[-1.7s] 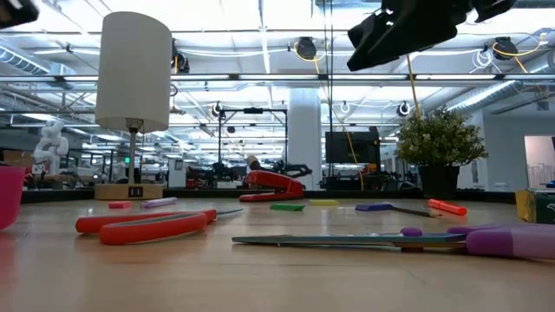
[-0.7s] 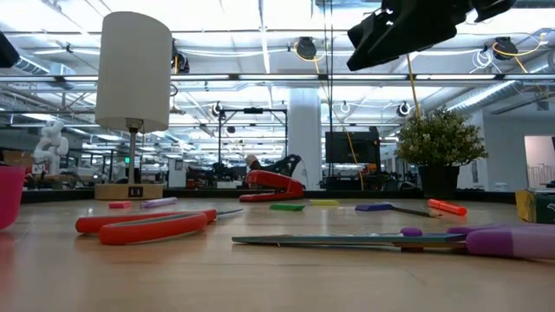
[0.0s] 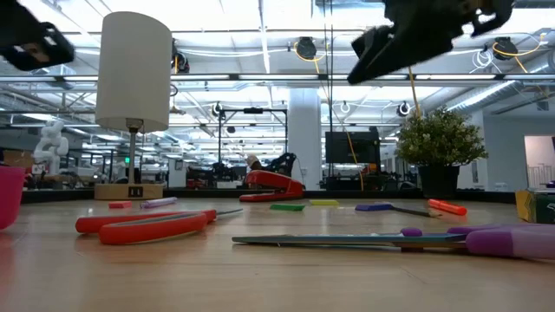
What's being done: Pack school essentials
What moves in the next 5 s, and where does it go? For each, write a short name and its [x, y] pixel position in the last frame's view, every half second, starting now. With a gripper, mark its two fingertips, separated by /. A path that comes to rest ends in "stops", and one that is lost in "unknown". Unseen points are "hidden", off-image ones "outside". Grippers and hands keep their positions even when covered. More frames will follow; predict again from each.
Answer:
black pencil: [415, 210] [415, 210] [415, 210] [415, 210] [416, 209] [418, 208] [415, 206] [413, 195] [400, 174] [383, 159] [383, 184]
orange pen: [447, 207] [447, 207] [447, 207] [447, 207] [447, 207] [449, 207] [464, 205] [469, 205] stops
robot's left gripper: outside [135, 41]/[114, 21] [155, 65]/[141, 54] [171, 84]/[161, 75] [175, 78]/[165, 68] [175, 78]/[165, 68] [175, 78]/[165, 68] [184, 81]/[178, 73] [194, 79]/[190, 70] [207, 81]/[207, 72] [210, 77]/[211, 67]
robot's right gripper: [366, 76]/[352, 82] [377, 115]/[363, 120] [392, 158]/[381, 155] [388, 184]/[394, 181] [391, 195]/[402, 194] [397, 207]/[403, 205] [391, 201]/[391, 201] [377, 186]/[378, 186] [370, 165]/[370, 165] [349, 137]/[349, 137] [342, 180]/[342, 180]

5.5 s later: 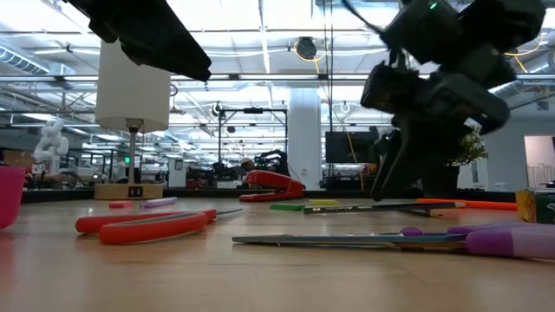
black pencil: [384, 208] [376, 189] [368, 170] [362, 130] [362, 10] [359, 4] [355, 3] [352, 4] [353, 7] hidden hidden
robot's left gripper: [210, 77]/[210, 67] [210, 77]/[210, 67] [210, 77]/[210, 67] [232, 59]/[234, 47] outside outside outside outside outside outside outside
robot's right gripper: [381, 193]/[373, 196] [394, 214]/[381, 207] [376, 210]/[375, 210] [343, 127]/[342, 128] outside outside outside outside outside [362, 1]/[343, 20] [361, 34]/[350, 45]

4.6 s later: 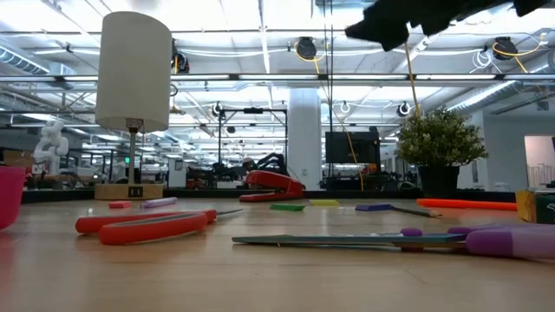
black pencil: [414, 211] [414, 211] [414, 211] [414, 211] [414, 211] [414, 211] [414, 211] [428, 210] [430, 199] [414, 174] [398, 175]
robot's left gripper: outside outside outside outside [38, 60]/[14, 23] [121, 61]/[118, 42] [143, 59]/[142, 42] [146, 61]/[147, 44] [146, 61]/[147, 44] [148, 59]/[148, 42] [168, 34]/[170, 14]
robot's right gripper: [364, 18]/[348, 34] [361, 35]/[351, 45] [362, 35]/[351, 46] [358, 40]/[352, 54] [362, 129]/[374, 140] [398, 187]/[414, 190] [404, 201]/[419, 201] [415, 206]/[424, 204] [432, 214]/[433, 214] [414, 178]/[414, 178] [371, 119]/[371, 119]

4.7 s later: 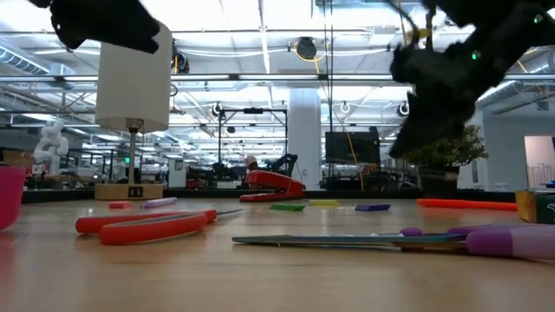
black pencil: [408, 165] [392, 182] [377, 199] [365, 212] [362, 210] [366, 198] [366, 189] [375, 200] [378, 211] [380, 211] [377, 204]
robot's left gripper: [159, 47]/[160, 31] [173, 38]/[175, 15] [176, 41]/[179, 19] [176, 41]/[179, 18] [176, 41]/[179, 18] [182, 63]/[184, 40] [189, 77]/[191, 55] [189, 77]/[191, 55] [189, 77]/[191, 55] [189, 77]/[191, 55] [191, 79]/[194, 59]
robot's right gripper: [390, 152]/[390, 152] [385, 143]/[385, 143] [380, 195]/[371, 189] [374, 224]/[371, 222] [370, 221]/[369, 221] [365, 194]/[364, 194] [369, 189]/[369, 189] [376, 195]/[374, 194] [394, 213]/[385, 209] [400, 220]/[399, 219] [390, 205]/[390, 205]

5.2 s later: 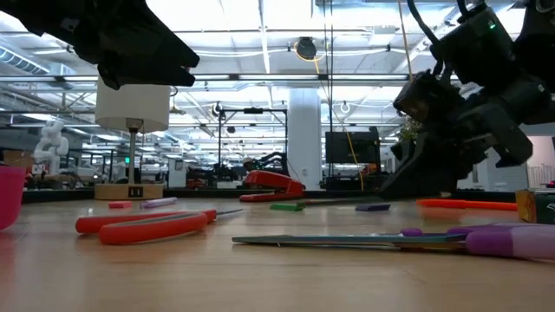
black pencil: [374, 199] [363, 208] [352, 216] [349, 218] [349, 217] [347, 212] [344, 204] [335, 190] [330, 178] [328, 171] [326, 164]
robot's left gripper: [194, 80]/[197, 61] [202, 97]/[204, 84] [242, 134]/[246, 124] [240, 135]/[244, 125] [240, 131]/[242, 120] [239, 131]/[241, 120] [235, 136]/[234, 122] [247, 157]/[251, 150] [248, 163]/[252, 156] [253, 155]/[255, 152] [253, 153]/[253, 152]
robot's right gripper: [382, 194]/[382, 194] [370, 164]/[370, 164] [369, 155]/[369, 155] [344, 157]/[332, 159] [339, 245]/[334, 243] [331, 238]/[330, 238] [324, 207]/[324, 207] [308, 185]/[307, 185] [295, 164]/[294, 164] [290, 153]/[289, 154] [289, 151]/[288, 152]

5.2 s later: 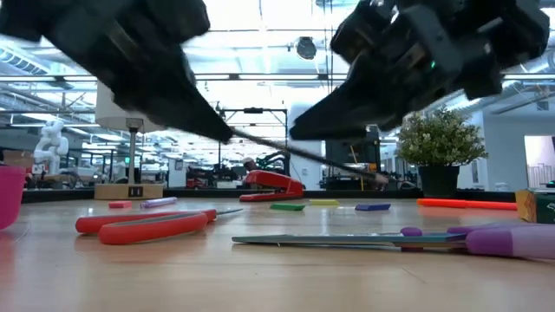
black pencil: [305, 155] [152, 101] hidden hidden hidden hidden hidden hidden hidden hidden hidden
orange pen: [469, 205] [469, 205] [469, 205] [469, 205] [469, 205] [469, 205] [469, 205] [469, 205] [467, 205] [464, 203] [456, 192]
robot's left gripper: [227, 136]/[227, 135] outside outside outside outside [81, 78]/[73, 73] [100, 83]/[93, 78] [102, 83]/[94, 77] [123, 57]/[115, 50] [128, 57]/[120, 50] [128, 58]/[120, 50]
robot's right gripper: [298, 128]/[294, 136] [369, 134]/[352, 144] [374, 160]/[361, 163] [372, 157]/[360, 161] [371, 155]/[359, 159] [362, 160]/[362, 156] [427, 159]/[424, 153] [473, 195]/[466, 183] [498, 226]/[496, 222] [478, 212]/[478, 211] [466, 196]/[466, 196]

